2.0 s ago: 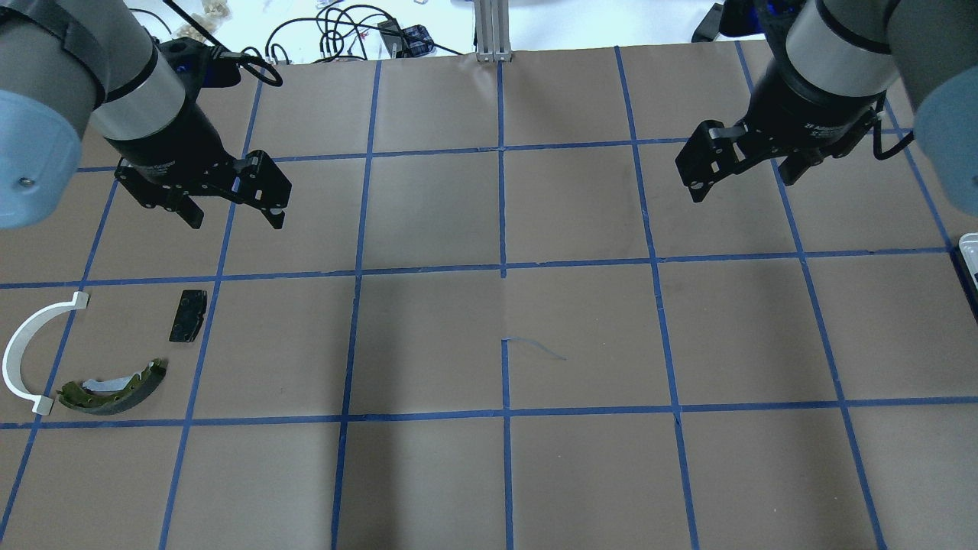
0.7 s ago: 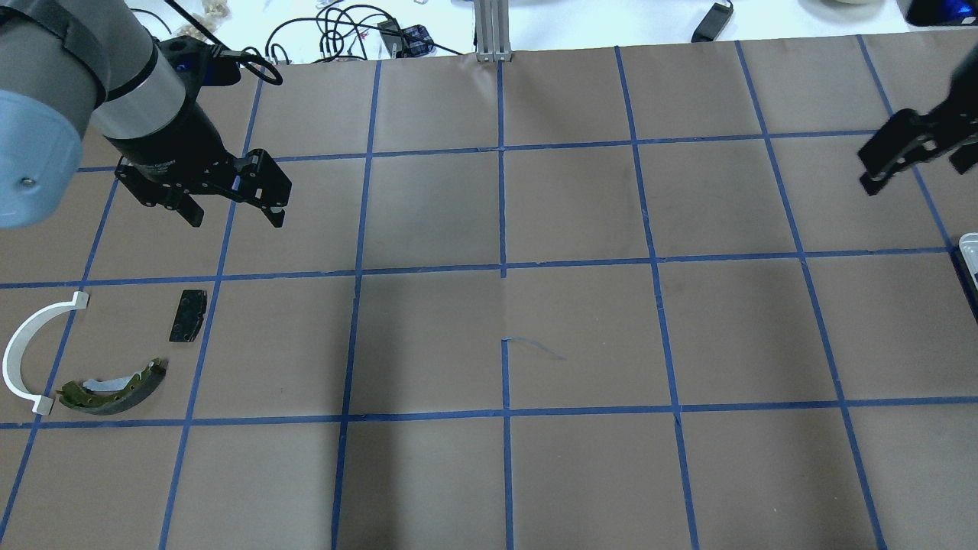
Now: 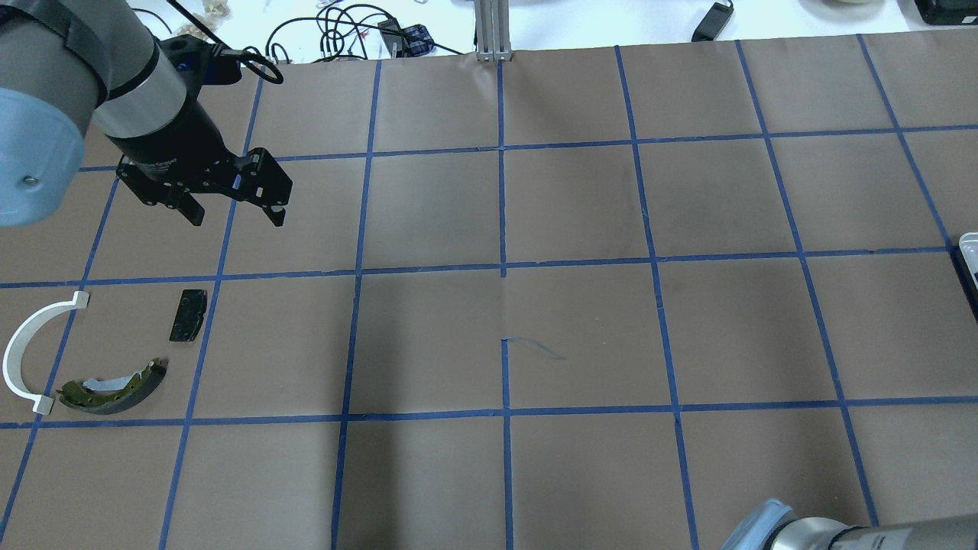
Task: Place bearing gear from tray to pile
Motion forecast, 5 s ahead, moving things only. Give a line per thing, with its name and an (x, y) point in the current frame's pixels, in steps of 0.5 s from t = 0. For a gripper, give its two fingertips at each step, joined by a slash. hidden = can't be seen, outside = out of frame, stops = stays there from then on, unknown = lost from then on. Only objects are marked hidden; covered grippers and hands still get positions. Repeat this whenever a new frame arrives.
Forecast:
robot's right gripper: outside outside outside outside outside outside outside outside (777, 202)/(794, 201) (558, 257)/(574, 257) (489, 313)/(503, 313)

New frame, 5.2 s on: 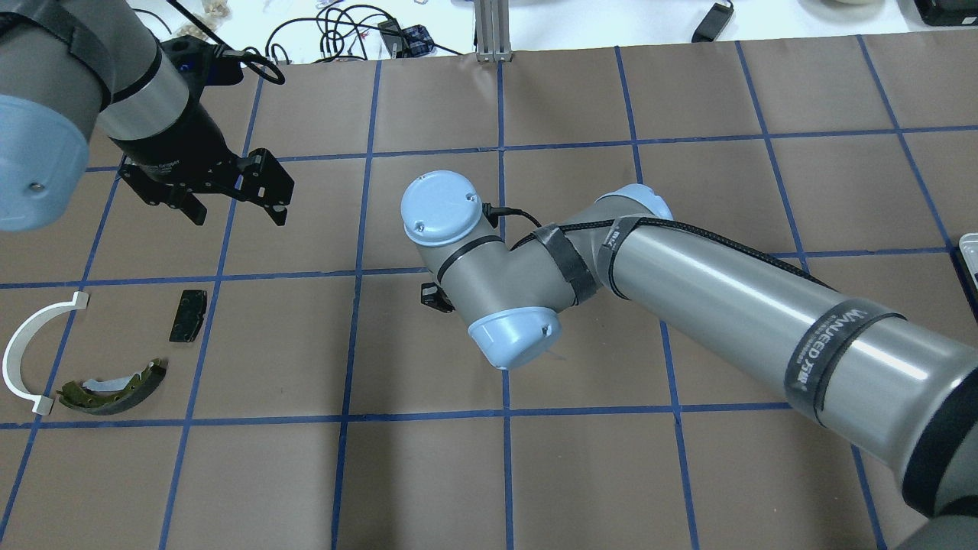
small black bearing gear: hidden hidden (475, 319) (475, 319) (475, 319) (475, 319) (475, 319) (468, 310) (461, 300) (381, 261) (251, 219)
robot's left gripper: (208, 219)/(281, 219) (208, 219)/(281, 219) (221, 222)/(292, 220) (324, 233)/(389, 231) (407, 266)/(466, 265) (433, 299)/(487, 297) (446, 313)/(489, 312) (452, 319)/(490, 318) (462, 313)/(476, 312) (394, 246)/(409, 247) (241, 212)/(255, 213)
robot's right gripper: (488, 315)/(502, 315) (487, 297)/(525, 294) (590, 220)/(644, 207) (764, 187)/(815, 165) (940, 214)/outside outside outside (972, 242)/outside (976, 237)/outside outside outside

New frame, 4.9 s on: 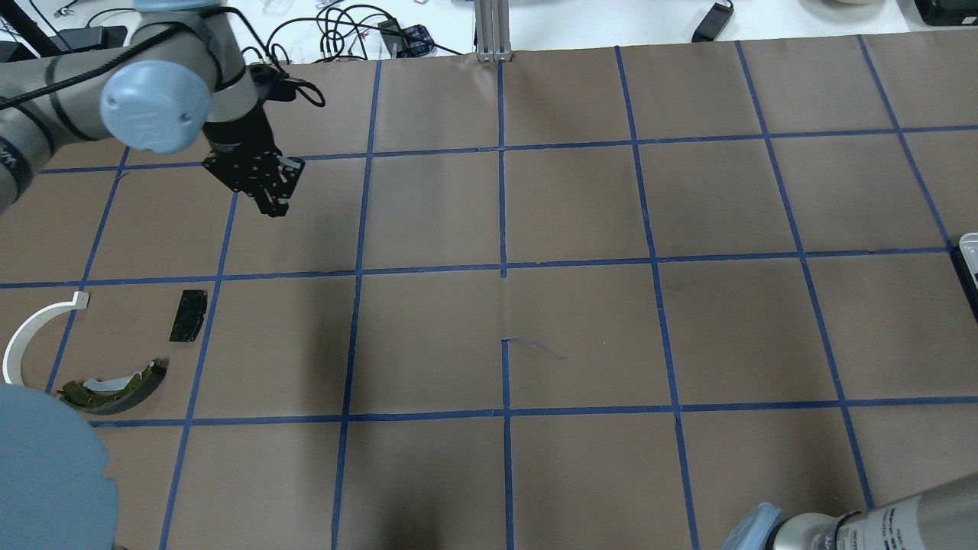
small black bearing gear: (275, 212) (163, 243) (148, 273) (143, 302) (141, 320) stops
robot's left gripper: (270, 211)/(284, 213) (156, 240)/(170, 241) (120, 288)/(134, 289) (134, 308)/(147, 310) (133, 318)/(146, 320) (136, 320)/(148, 321) (135, 321)/(148, 322) (115, 312)/(157, 316) (91, 285)/(142, 291) (90, 253)/(145, 257) (119, 224)/(179, 225)
robot's right gripper: outside outside outside outside outside outside outside outside outside outside (874, 219)/(881, 209)

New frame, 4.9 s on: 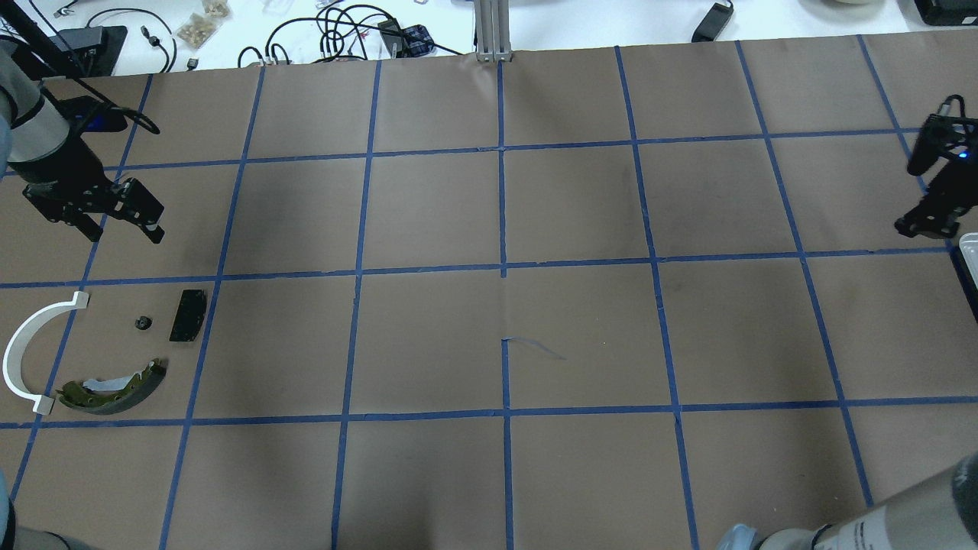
small black bearing gear: hidden hidden (557, 258) (472, 304) stops
robot's left gripper: (108, 232)/(167, 232) (166, 193)/(229, 190) (193, 193)/(259, 186) (209, 200)/(275, 194) (231, 203)/(296, 198) (311, 211)/(376, 208) (395, 240)/(456, 232) (423, 279)/(479, 270) (433, 304)/(486, 293) (440, 312)/(488, 301) (449, 313)/(482, 306)
robot's right gripper: (908, 224)/(913, 213) (726, 212)/(737, 203) (571, 260)/(584, 255) (494, 303)/(508, 301) (494, 280)/(528, 277) (571, 202)/(635, 194) (617, 165)/(697, 152) (651, 170)/(735, 151) (674, 161)/(759, 145) (690, 151)/(774, 137) (694, 152)/(779, 139)

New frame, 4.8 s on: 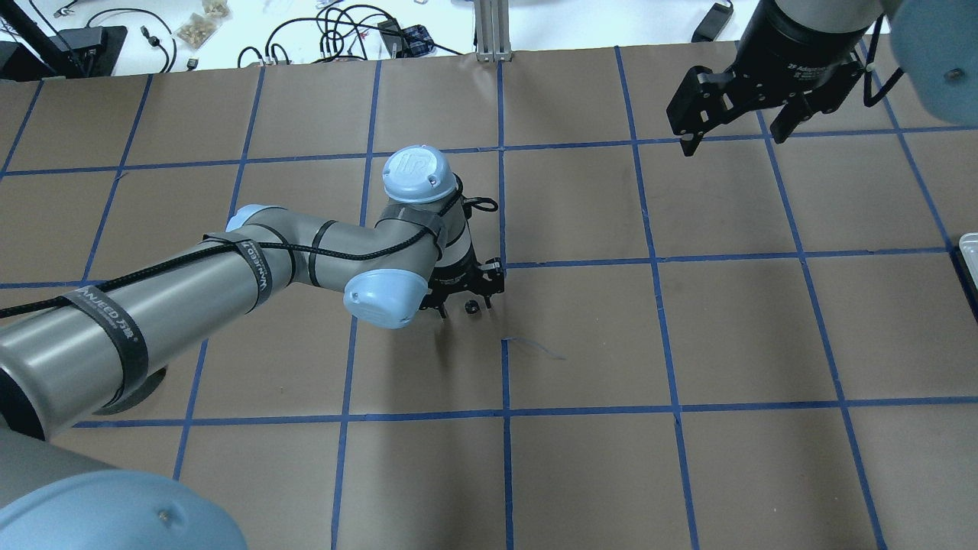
small black bearing gear: (472, 307) (462, 295) (443, 278) (358, 231) (240, 237) (127, 267) (120, 294) (119, 306) (121, 315) (125, 319) (128, 322)
robot's left gripper: (443, 313)/(487, 303) (458, 311)/(473, 307) (441, 280)/(455, 277) (325, 226)/(340, 224) (167, 237)/(181, 238) (110, 272)/(122, 273) (118, 293)/(130, 294) (113, 308)/(124, 309) (115, 315)/(126, 317) (117, 319)/(128, 320) (106, 315)/(136, 317)
robot's right gripper: (692, 150)/(777, 137) (700, 156)/(785, 145) (705, 156)/(792, 150) (702, 153)/(789, 150) (696, 155)/(784, 155) (693, 168)/(779, 167) stops

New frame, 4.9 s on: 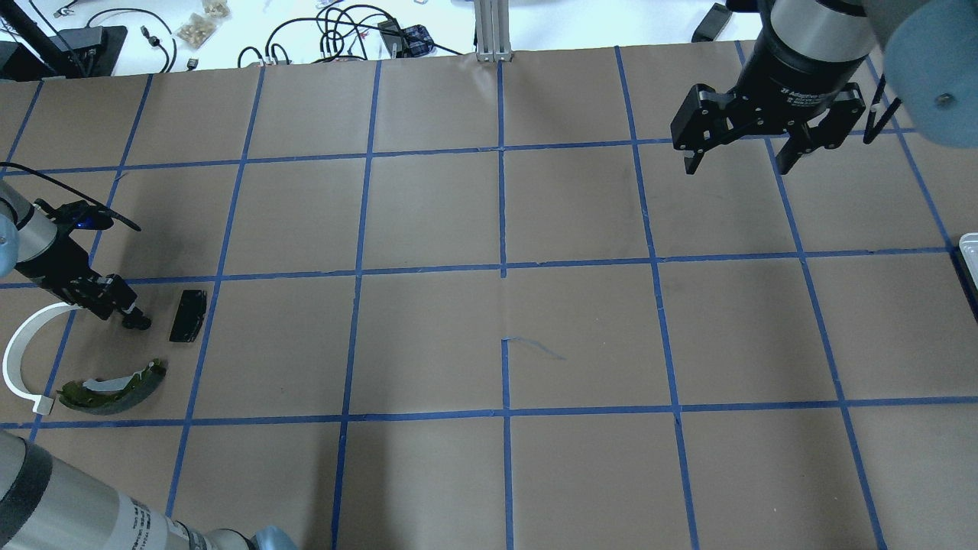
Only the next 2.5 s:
robot's left gripper: (111, 317)/(135, 319) (82, 298)/(124, 302) (71, 215)/(123, 220) (133, 153)/(198, 154) (200, 162)/(273, 159) (217, 205)/(291, 205)

